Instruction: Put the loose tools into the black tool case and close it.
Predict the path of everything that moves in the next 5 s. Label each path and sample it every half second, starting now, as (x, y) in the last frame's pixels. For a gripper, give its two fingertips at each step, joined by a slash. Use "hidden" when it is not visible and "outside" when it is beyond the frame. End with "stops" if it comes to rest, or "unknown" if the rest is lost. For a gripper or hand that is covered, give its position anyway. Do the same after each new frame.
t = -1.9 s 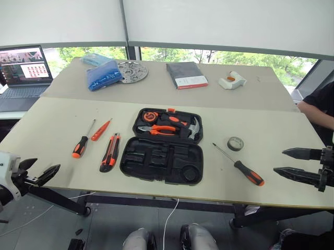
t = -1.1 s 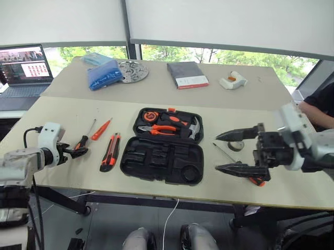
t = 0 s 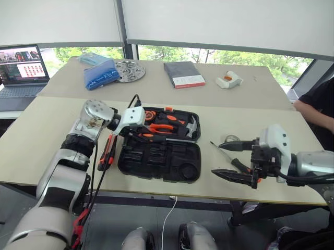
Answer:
black and orange flathead screwdriver: (163, 138) (155, 143) stops
black and orange Phillips screwdriver: (243, 167) (243, 167) (243, 167) (243, 167) (243, 167) (243, 167) (243, 167) (243, 167) (243, 167) (202, 143) (177, 147)
left gripper: (151, 139)/(150, 142) (146, 142)/(144, 146) (149, 143)/(147, 147) (154, 143)/(152, 147) (157, 142)/(155, 145) (160, 141)/(158, 144) (156, 117)/(156, 129) (153, 121)/(151, 144) (150, 140)/(145, 164) (133, 138)/(133, 161) (128, 135)/(134, 158)
right gripper: (218, 146)/(211, 171) (219, 145)/(211, 169) (219, 144)/(210, 169) (218, 144)/(210, 169) (218, 144)/(210, 168) (219, 144)/(210, 168) (250, 152)/(235, 171) (267, 162)/(251, 175) (256, 167)/(245, 174) (211, 144)/(206, 152) (187, 146)/(185, 153)

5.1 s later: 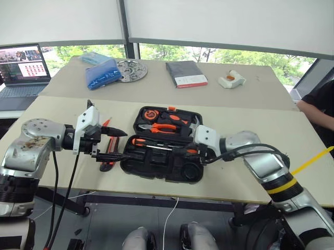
orange voltage tester pen: (101, 130) (101, 130) (101, 130) (101, 130) (101, 130) (101, 130) (101, 129) (107, 126) (136, 144) (148, 152) (148, 152)
left gripper: (128, 135)/(135, 157) (130, 133)/(135, 155) (133, 132)/(136, 154) (109, 141)/(117, 158) (79, 152)/(93, 163) (68, 131)/(86, 139) (101, 133)/(106, 135) (106, 127)/(108, 129) (132, 143)/(132, 147) (145, 149)/(143, 153) (148, 147)/(146, 150)
right gripper: (184, 147)/(182, 154) (177, 147)/(176, 153) (171, 147)/(170, 153) (172, 143)/(171, 154) (175, 138)/(173, 156) (176, 134)/(173, 158) (181, 140)/(177, 166) (189, 149)/(185, 175) (192, 151)/(186, 178) stops

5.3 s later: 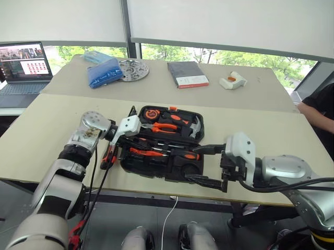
orange and black utility knife: (111, 153) (111, 153) (111, 153) (111, 153) (111, 153) (111, 151) (123, 155) (138, 160) (151, 164) stops
left gripper: (150, 146)/(148, 149) (153, 148)/(151, 151) (138, 139)/(136, 146) (90, 151)/(102, 162) (93, 141)/(109, 146) (114, 143)/(120, 145) (130, 148)/(132, 153) (145, 153)/(145, 162) (157, 157)/(156, 170) (154, 153)/(152, 164) (154, 155)/(152, 160)
right gripper: (192, 150)/(185, 176) (192, 150)/(185, 176) (192, 146)/(184, 171) (186, 146)/(181, 171) (183, 148)/(178, 173) (184, 149)/(177, 173) (186, 152)/(180, 177) (189, 156)/(182, 182) (191, 159)/(184, 185) stops

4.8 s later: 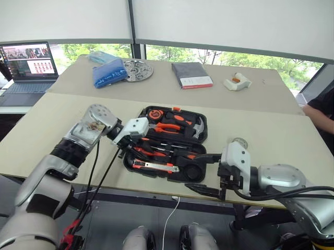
roll of electrical tape: (236, 144) (236, 144) (236, 144) (236, 144) (236, 144) (236, 144) (236, 144) (236, 143) (217, 150) (194, 165) (193, 172)
left gripper: (153, 151)/(150, 161) (154, 157)/(152, 160) (154, 157)/(152, 160) (153, 158)/(151, 162) (151, 161)/(149, 164) (156, 146)/(154, 155) (163, 127)/(159, 148) (162, 131)/(159, 155) (161, 136)/(158, 161) (160, 144)/(155, 169) (151, 143)/(146, 165)
right gripper: (192, 159)/(184, 185) (192, 158)/(185, 184) (192, 157)/(184, 183) (192, 157)/(184, 182) (192, 157)/(185, 182) (213, 150)/(203, 173) (241, 140)/(228, 155) (234, 139)/(225, 148) (213, 150)/(209, 155) (190, 167)/(187, 179) (193, 170)/(191, 187)

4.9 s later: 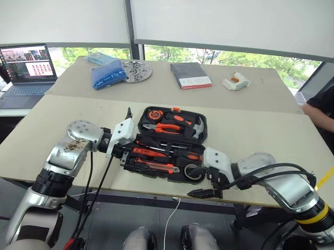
black and orange flathead screwdriver: (157, 143) (157, 143) (162, 145) (167, 154) (165, 154) (165, 154) (167, 148) (170, 139) (169, 137) hidden hidden
black and orange Phillips screwdriver: (177, 153) (177, 153) (184, 154) (190, 162) (188, 161) (188, 161) (190, 156) (192, 147) (190, 144) hidden hidden
orange voltage tester pen: (148, 153) (148, 153) (154, 155) (160, 165) (159, 165) (159, 165) (161, 159) (164, 149) (162, 144) hidden hidden
orange and black utility knife: (153, 167) (153, 167) (160, 168) (167, 180) (165, 179) (165, 179) (167, 172) (170, 161) (168, 155) hidden hidden
roll of electrical tape: (193, 172) (193, 172) (200, 172) (209, 181) (208, 180) (208, 180) (208, 174) (210, 163) (207, 159) hidden hidden
black tool case: (164, 146) (164, 146) (173, 146) (179, 155) (177, 154) (177, 154) (180, 146) (183, 132) (182, 135) (182, 150) (186, 150)
left gripper: (159, 144)/(152, 169) (121, 136)/(124, 146) (133, 147)/(133, 151) (135, 152)/(136, 156) (127, 131)/(132, 135) (143, 127)/(143, 131) (146, 120)/(145, 123) (147, 111)/(147, 114) (137, 115)/(140, 120) (117, 119)/(124, 127) (155, 121)/(156, 124)
right gripper: (188, 174)/(187, 194) (212, 155)/(209, 158) (212, 156)/(212, 159) (223, 161)/(221, 165) (228, 142)/(220, 150) (212, 132)/(210, 136) (214, 123)/(213, 126) (220, 113)/(219, 116) (225, 131)/(223, 136) (225, 170)/(220, 179) (209, 177)/(208, 180)

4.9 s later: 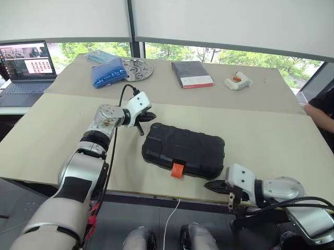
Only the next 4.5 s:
black tool case: (183, 151) (196, 149) (196, 149) (196, 149) (196, 149) (196, 149) (196, 149) (194, 148) (192, 147) (190, 145)
left gripper: (155, 114)/(157, 117) (156, 151)/(156, 154) (163, 130)/(163, 132) (189, 140)/(188, 143) (189, 140)/(189, 143) (191, 141)/(190, 144) stops
right gripper: (205, 183)/(204, 186) (226, 153)/(225, 155) (230, 157)/(229, 160) (217, 162)/(216, 165) (225, 162)/(225, 164) (217, 161)/(216, 163) (222, 166)/(222, 168) (218, 166)/(217, 169) (216, 158)/(216, 161) (215, 150)/(214, 153)

